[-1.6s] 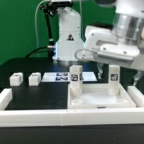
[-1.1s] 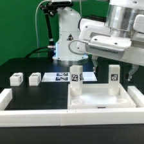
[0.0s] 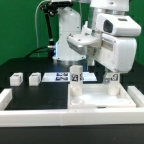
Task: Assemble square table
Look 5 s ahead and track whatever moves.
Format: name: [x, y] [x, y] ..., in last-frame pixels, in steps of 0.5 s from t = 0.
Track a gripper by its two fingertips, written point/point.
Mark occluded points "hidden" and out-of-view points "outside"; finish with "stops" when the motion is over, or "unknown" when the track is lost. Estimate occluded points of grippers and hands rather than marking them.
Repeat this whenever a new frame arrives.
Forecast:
gripper: [104, 83]/[91, 73] [102, 83]/[96, 73] [78, 80]/[85, 73] [74, 80]/[87, 74] [56, 77]/[79, 73] [43, 72]/[67, 70] [37, 72]/[61, 71] [36, 74]/[58, 73] [28, 73]/[49, 74] [29, 74]/[50, 74] [18, 75]/[38, 75]

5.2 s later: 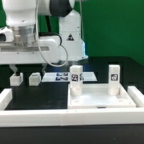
white table leg with tags: [35, 79] [35, 79] [35, 79] [35, 79] [35, 79] [35, 79] [36, 79] [40, 79] [43, 79] [45, 74] [47, 63]
gripper: [19, 75]/[39, 75] [23, 78]/[43, 76] [27, 79]/[46, 77] [25, 76]/[44, 74] [24, 77]/[43, 75] [30, 76]/[48, 76] [30, 78]/[47, 76] [31, 79]/[47, 77] [39, 79]/[47, 78] [42, 75]/[50, 74] [43, 62]/[51, 61]

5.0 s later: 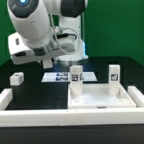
white table leg with tags: [47, 63] [44, 63] [42, 65] [38, 66] [28, 65] [41, 65] [61, 66] [65, 66] [97, 69] [97, 71] [114, 73]
gripper: [43, 62]/[51, 61] [42, 69]/[50, 67] [37, 67]/[46, 65] [32, 68]/[42, 66] [21, 64]/[31, 64] [32, 66]/[42, 66] [55, 66]/[66, 65] [60, 66]/[71, 66] [89, 69]/[101, 68] [91, 71]/[102, 70] [109, 73]/[121, 72]

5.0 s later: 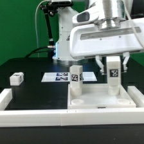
white table leg with tags: [114, 73] [124, 76] [126, 78] [124, 82] [123, 86] [125, 86] [126, 86] [126, 86] [126, 86] [126, 86] [125, 86]
gripper: [109, 73]/[121, 72] [118, 76]/[130, 75] [120, 78]/[132, 77] [118, 82]/[130, 82] [116, 87]/[128, 86] [118, 88]/[130, 87] [111, 89]/[137, 87] [112, 83]/[139, 81] [111, 80]/[138, 77] [109, 83]/[135, 80] [117, 81]/[132, 80]

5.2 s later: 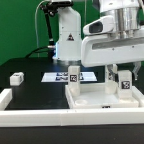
white table leg with tags: [125, 86] [126, 86] [127, 86] [128, 86] stops
white square tabletop: [99, 97] [101, 97] [102, 97] [104, 97] [104, 97] [104, 97] [104, 97] [103, 97] [103, 97] [104, 96] [106, 96]
gripper: [119, 81]/[130, 80] [119, 81]/[131, 80] [122, 80]/[132, 81] [125, 80]/[132, 82] [123, 80]/[137, 82] [116, 81]/[140, 81] [116, 81]/[143, 80] [116, 82]/[141, 79] [123, 81]/[134, 80] [122, 81]/[135, 80] [123, 81]/[135, 81]

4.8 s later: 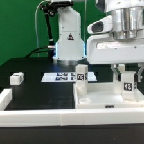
gripper: [123, 81]/[135, 81] [124, 81]/[134, 82] [124, 80]/[133, 82] [117, 81]/[143, 81] [116, 82]/[143, 80] [121, 82]/outside [125, 82]/[141, 80] [126, 82]/[138, 81] [125, 82]/[137, 82] [125, 81]/[136, 82] [126, 81]/[134, 83]

